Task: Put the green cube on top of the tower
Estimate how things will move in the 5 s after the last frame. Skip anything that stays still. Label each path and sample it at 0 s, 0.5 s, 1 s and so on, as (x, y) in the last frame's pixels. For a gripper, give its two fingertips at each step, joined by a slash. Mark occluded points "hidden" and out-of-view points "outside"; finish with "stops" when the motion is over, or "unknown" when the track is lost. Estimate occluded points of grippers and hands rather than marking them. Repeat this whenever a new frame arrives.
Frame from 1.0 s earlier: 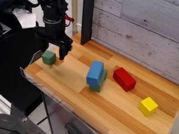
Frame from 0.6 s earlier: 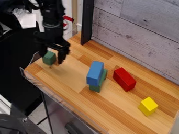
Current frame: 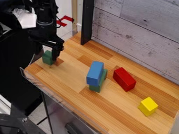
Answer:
green cube: (49, 58) (49, 58) (51, 58) (51, 57) (54, 49) (71, 49) (95, 59) (108, 66) (105, 68) (100, 65) (96, 64)
black robot gripper: (37, 54)/(54, 60) (40, 59)/(56, 65) (43, 63)/(58, 68) (44, 61)/(57, 65) (48, 53)/(61, 57) (63, 53)/(77, 57) (86, 62)/(103, 67) (98, 69)/(115, 74) (95, 71)/(112, 76) (91, 69)/(107, 73) (87, 68)/(103, 72)

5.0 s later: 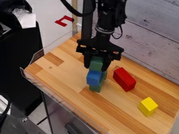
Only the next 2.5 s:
black robot gripper: (87, 68)/(103, 72) (85, 68)/(103, 71) (84, 69)/(104, 73) (83, 68)/(106, 72) (82, 62)/(106, 66) (73, 58)/(98, 63)

